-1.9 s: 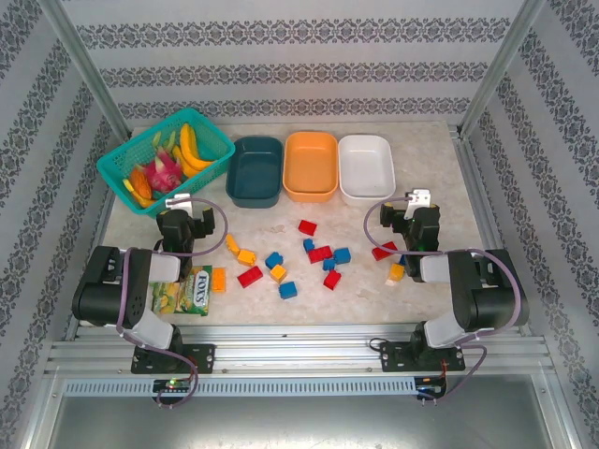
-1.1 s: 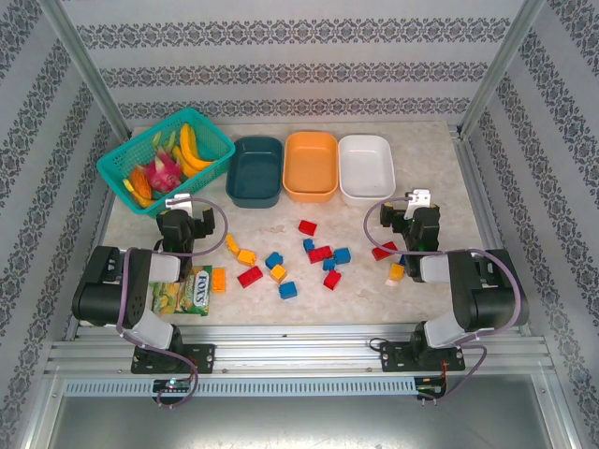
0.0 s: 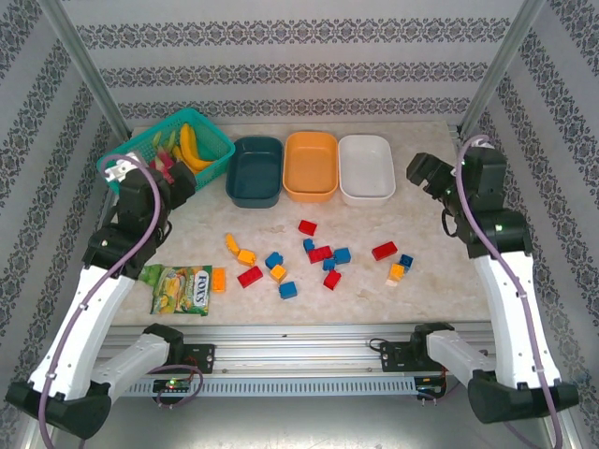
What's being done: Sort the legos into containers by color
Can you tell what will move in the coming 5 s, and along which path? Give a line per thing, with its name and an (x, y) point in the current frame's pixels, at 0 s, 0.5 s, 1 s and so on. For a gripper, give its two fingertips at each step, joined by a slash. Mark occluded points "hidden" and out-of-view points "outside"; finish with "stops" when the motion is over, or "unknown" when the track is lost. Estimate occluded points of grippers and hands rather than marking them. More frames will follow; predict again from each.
small orange lego brick: (397, 271) (397, 271) (397, 271) (397, 271) (395, 264) (383, 229) (372, 193) (363, 172) (362, 175) stops
robot's left gripper: (146, 190)/(181, 170) (213, 222)/(246, 211) (251, 230)/(282, 223) (252, 231)/(283, 223) (253, 231)/(283, 223) (254, 232)/(284, 224) (263, 194)/(291, 180) (289, 154)/(315, 139) (302, 153)/(326, 138) (286, 149)/(313, 133) (254, 190)/(282, 176)
robot's right gripper: (420, 162)/(452, 180) (407, 227)/(434, 241) (396, 249)/(416, 260) (394, 262)/(415, 274) (387, 269)/(403, 278) (386, 269)/(396, 274) (367, 184)/(377, 189) (359, 167)/(367, 172) (357, 177)/(371, 185) (364, 124)/(381, 136) (386, 173)/(405, 184)

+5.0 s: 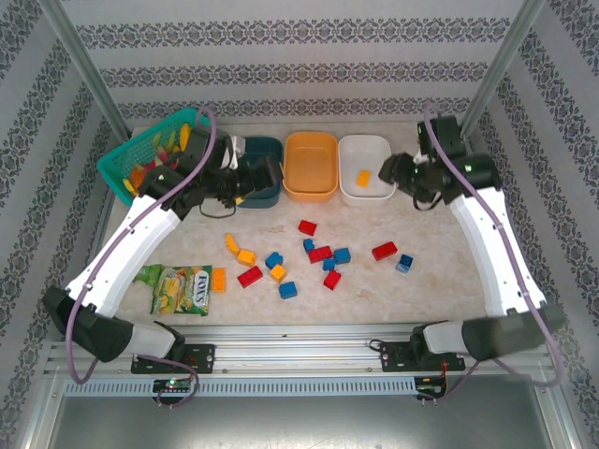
long red lego brick: (250, 276) (250, 276) hidden hidden hidden (252, 283) (251, 229) (253, 188) (254, 180) (252, 187) (252, 187)
robot's left gripper: (253, 191)/(281, 177) (237, 259)/(265, 251) (230, 279)/(255, 284) (237, 279)/(258, 288) (241, 274)/(261, 283) (251, 277)/(259, 281) (250, 242)/(261, 244) (249, 179)/(258, 179) (247, 182)/(256, 181) (243, 181)/(262, 180) (239, 144)/(272, 138)
robot's right gripper: (386, 174)/(405, 185) (354, 251)/(374, 255) (321, 284)/(338, 280) (320, 286)/(337, 281) (323, 282)/(340, 278) (325, 276)/(342, 274) (315, 249)/(332, 247) (301, 183)/(318, 188) (312, 172)/(328, 182) (317, 177)/(333, 188) (355, 194)/(374, 206)

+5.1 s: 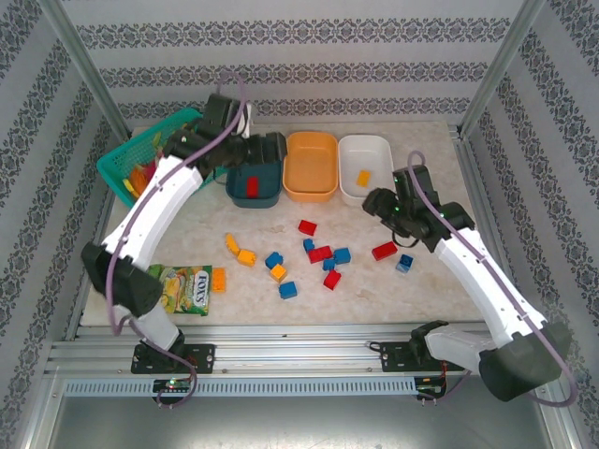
blue lego brick: (404, 263) (404, 263) (404, 263) (404, 261) hidden hidden hidden (311, 177) stops
robot's left gripper: (248, 155)/(281, 150) (268, 244)/(298, 240) (268, 241)/(298, 236) (268, 239)/(298, 233) (259, 187)/(288, 172) (247, 169)/(272, 150) (244, 171)/(270, 152) (237, 176)/(263, 158) (222, 201)/(248, 183) (215, 240)/(241, 224) (225, 257)/(251, 242)
robot's right gripper: (370, 204)/(389, 217) (398, 256)/(416, 270) (397, 260)/(411, 269) (396, 255)/(405, 260) (334, 200)/(344, 202) (309, 175)/(318, 177) (307, 174)/(317, 177) (304, 165)/(320, 169) (298, 162)/(315, 163) (316, 206)/(333, 207) (358, 234)/(376, 242)

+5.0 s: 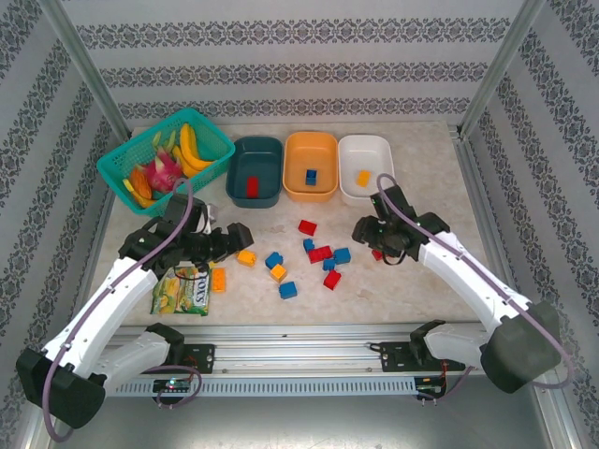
blue lego brick: (342, 255) (342, 255) (342, 255) (341, 252) (335, 232) (330, 213) (309, 193) (299, 185) stops
robot's left gripper: (225, 257)/(251, 243) (238, 260)/(264, 248) (244, 263)/(272, 253) (246, 261)/(273, 251) (250, 259)/(277, 249) (251, 256)/(278, 247) (242, 209)/(267, 191) (241, 195)/(266, 177) (233, 208)/(257, 190) (190, 265)/(213, 245) (177, 295)/(196, 272)
robot's right gripper: (359, 234)/(377, 242) (378, 242)/(395, 255) (364, 247)/(384, 259) (347, 246)/(361, 263) (340, 248)/(349, 266) (339, 241)/(344, 250) (300, 176)/(309, 181) (296, 183)/(304, 187) (295, 177)/(308, 182) (238, 223)/(255, 218) (230, 252)/(247, 244)

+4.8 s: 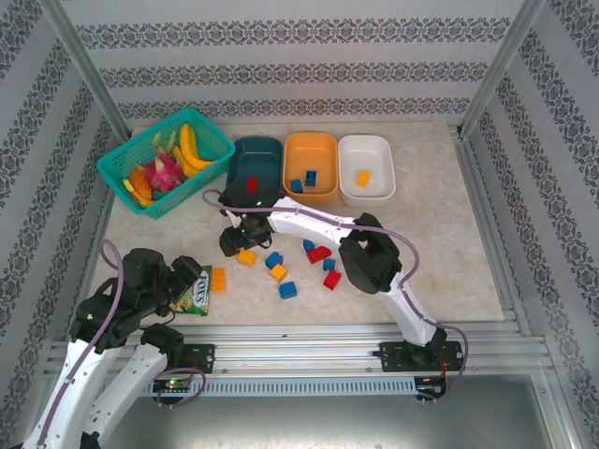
narrow orange lego brick: (232, 244) (232, 244) (236, 233) (307, 185) (353, 171) (351, 184) stops
robot's left gripper: (178, 291)/(198, 269) (177, 295)/(196, 272) (181, 292)/(200, 270) (235, 222)/(256, 206) (290, 204)/(314, 193) (304, 201)/(328, 192) (305, 211)/(331, 206) (291, 224)/(318, 221) (292, 236)/(317, 225) (301, 235)/(317, 218) (304, 233)/(313, 224)
robot's right gripper: (230, 250)/(248, 242) (224, 247)/(237, 241) (230, 244)/(236, 242) (301, 157)/(307, 157) (351, 169)/(357, 171) (347, 183)/(355, 185) (349, 167)/(361, 170) (345, 213)/(365, 220) (349, 246)/(368, 252) stops

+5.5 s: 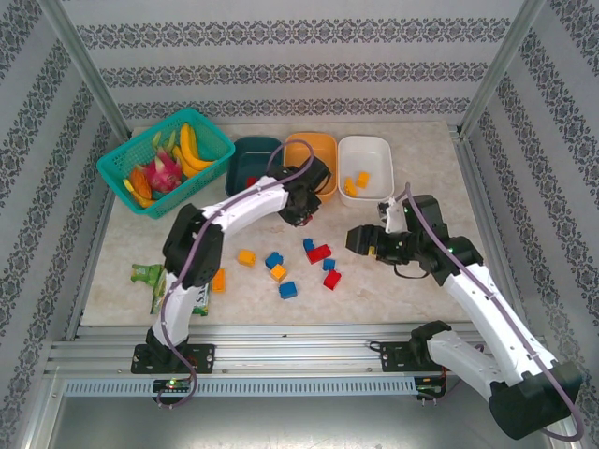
short red lego brick: (304, 218) (274, 185) (263, 185) (263, 190) stops
blue lego brick: (328, 265) (328, 265) (328, 265) (328, 265) (328, 265) (328, 265) (330, 262) (333, 257) (324, 219) (316, 189) (314, 190)
robot's left gripper: (298, 219)/(306, 213) (257, 171)/(266, 168) (257, 190)/(270, 186) (252, 181)/(272, 176) (236, 208)/(261, 201) (232, 273)/(258, 270) (234, 270)/(259, 266) (240, 260)/(266, 256) (251, 200)/(276, 188) (255, 187)/(279, 174) (256, 188)/(280, 176)
robot's right gripper: (345, 242)/(362, 248) (306, 201)/(323, 206) (300, 172)/(318, 181) (312, 185)/(332, 193) (322, 240)/(346, 239) (320, 262)/(344, 266) (321, 264)/(337, 266) (329, 254)/(339, 255) (314, 182)/(324, 183) (310, 189)/(319, 189) (306, 183)/(321, 185)

